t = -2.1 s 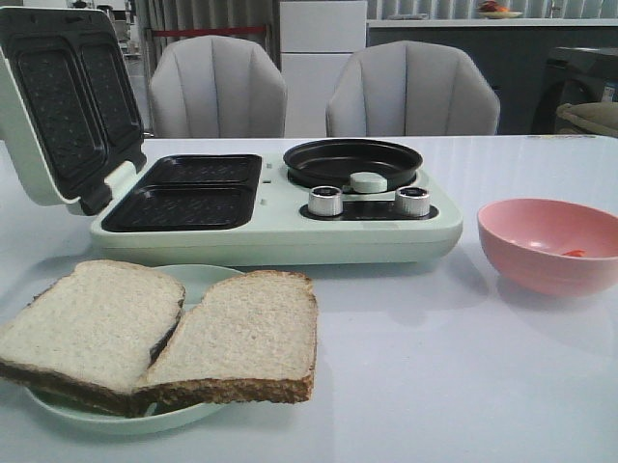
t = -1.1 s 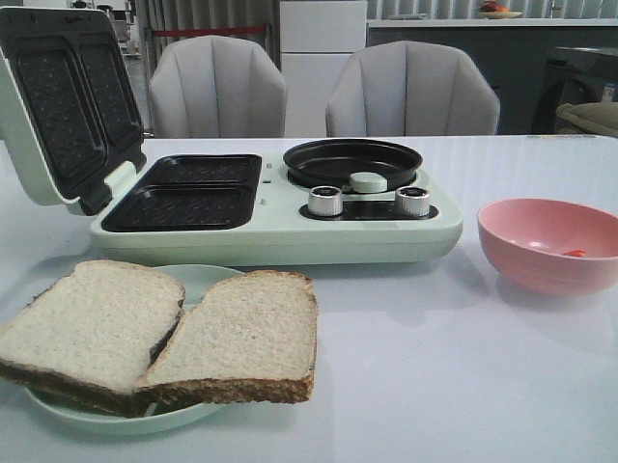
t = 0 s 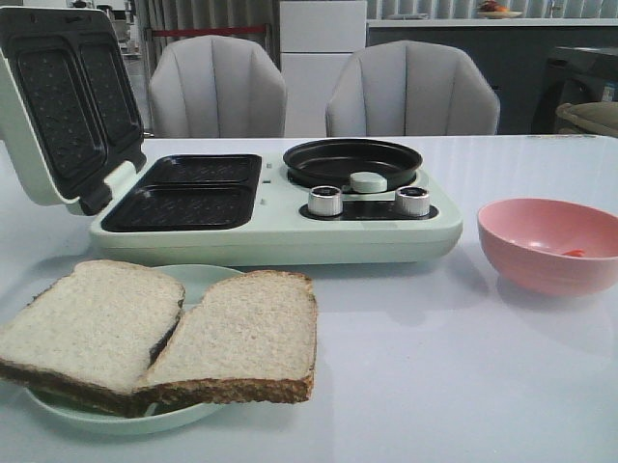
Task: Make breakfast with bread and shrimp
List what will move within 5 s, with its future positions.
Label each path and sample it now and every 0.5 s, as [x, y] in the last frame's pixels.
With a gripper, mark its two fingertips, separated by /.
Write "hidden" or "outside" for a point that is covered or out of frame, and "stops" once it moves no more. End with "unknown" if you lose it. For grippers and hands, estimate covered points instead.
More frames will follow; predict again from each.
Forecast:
bread slice: [85, 335] [85, 335] [85, 335] [85, 335] [85, 335] [85, 335] [85, 335] [85, 335] [90, 329] [106, 303] [103, 218]
robot's left gripper: outside outside outside outside outside outside outside [31, 340]/outside [27, 344]/outside [29, 320]/[13, 342] [6, 203]/outside

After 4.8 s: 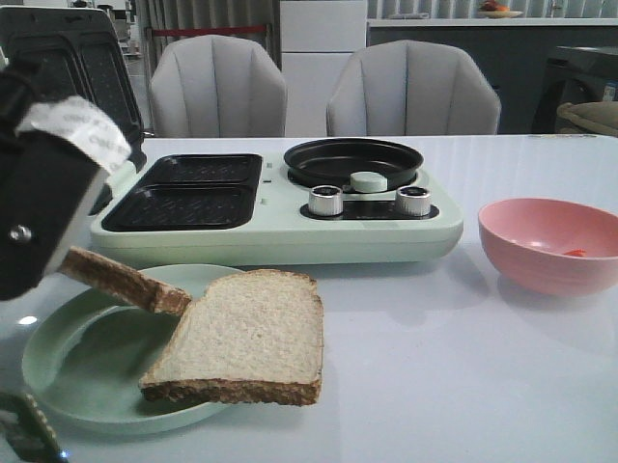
bread slice: [108, 276] [107, 144] [156, 81] [186, 101] [201, 135] [202, 148] [204, 161] stops
robot's left gripper: [29, 256]/[16, 280] [23, 98]/[15, 123] [100, 42]/[96, 61] [147, 78]/[145, 93] [160, 143]/[158, 156] [168, 164]/[166, 177] [169, 137]/[170, 181] outside/[148, 31] outside outside outside

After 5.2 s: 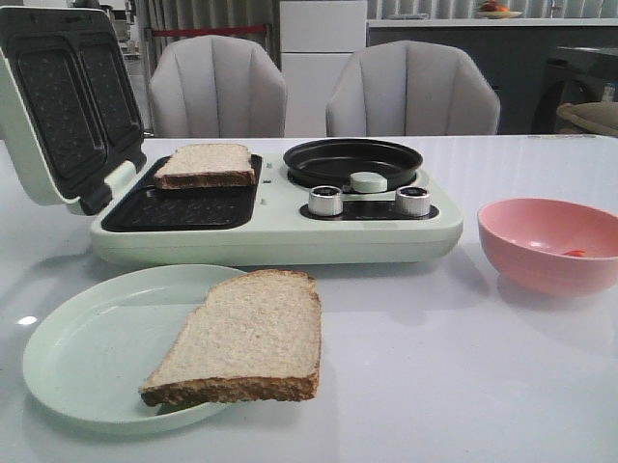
bread slice: [242, 338] [242, 338] [242, 338] [242, 338] [242, 338] [242, 338] [242, 338] [230, 329] [208, 265] [185, 201] [170, 155]
robot's right gripper: outside outside outside outside [388, 278]/[473, 306] [311, 309]/[387, 340] [277, 305]/[348, 340] [284, 310]/[310, 326] [279, 224]/[304, 240] [214, 93]/[234, 109] [205, 113]/[222, 126]

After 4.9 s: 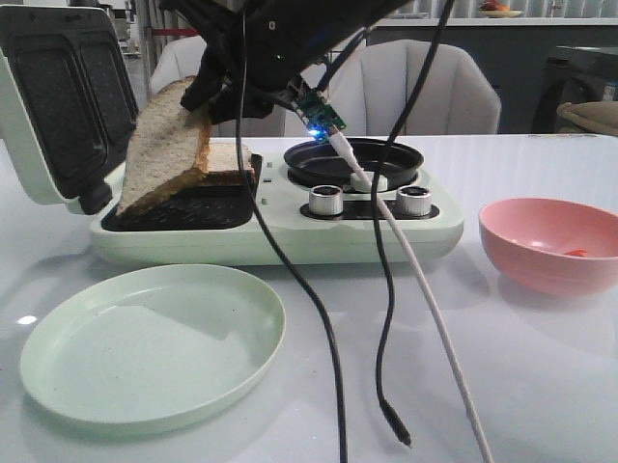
bread slice: [167, 149] [182, 180] [188, 183] [187, 189] stops
robot's right gripper: [196, 97]/[213, 110] [213, 146]/[238, 161] [194, 105]/[243, 127] outside outside outside outside outside stops

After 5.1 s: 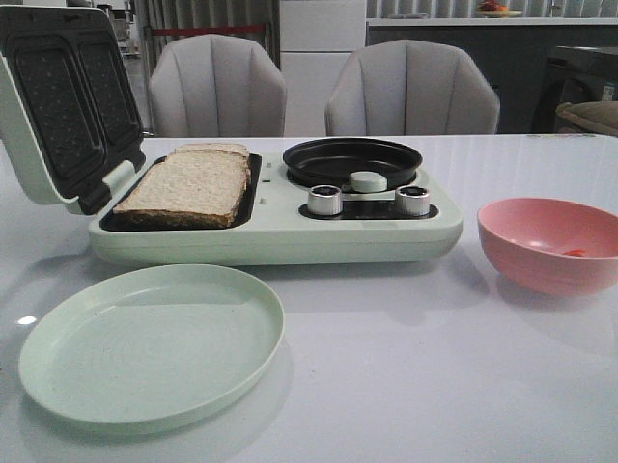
mint green sandwich maker lid: [67, 106] [67, 106] [117, 122] [175, 154] [179, 166] stops
robot's left gripper: outside outside/[13, 15] [106, 42]/[116, 18] [216, 96]/[230, 77] [239, 137]/[261, 121] [209, 143]/[259, 123] [73, 24]/[130, 18] outside outside outside outside

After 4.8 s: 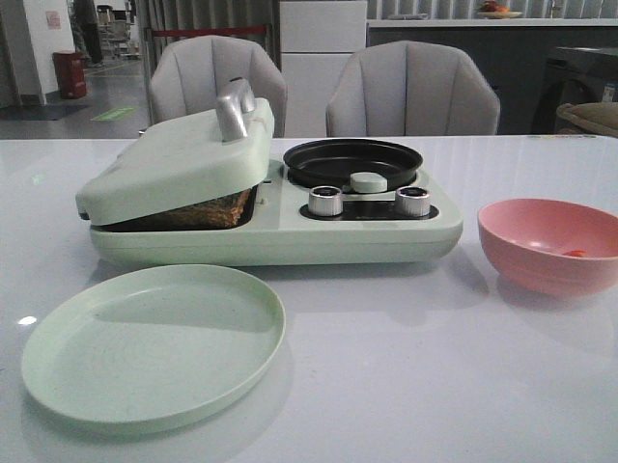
pink bowl: [553, 246] [553, 246] [553, 246] [553, 246] [553, 246] [552, 246] [545, 238] [515, 148] [452, 34] [402, 44] [352, 55]
orange shrimp: [570, 258] [570, 258] [570, 258] [570, 258] [570, 258] [567, 258] [565, 257] hidden hidden hidden [354, 97]
robot's right gripper: outside outside outside outside outside outside [582, 241]/[606, 249] [574, 151]/[590, 156] [509, 33]/[524, 39] [445, 40]/[461, 40] [406, 39]/[421, 36]

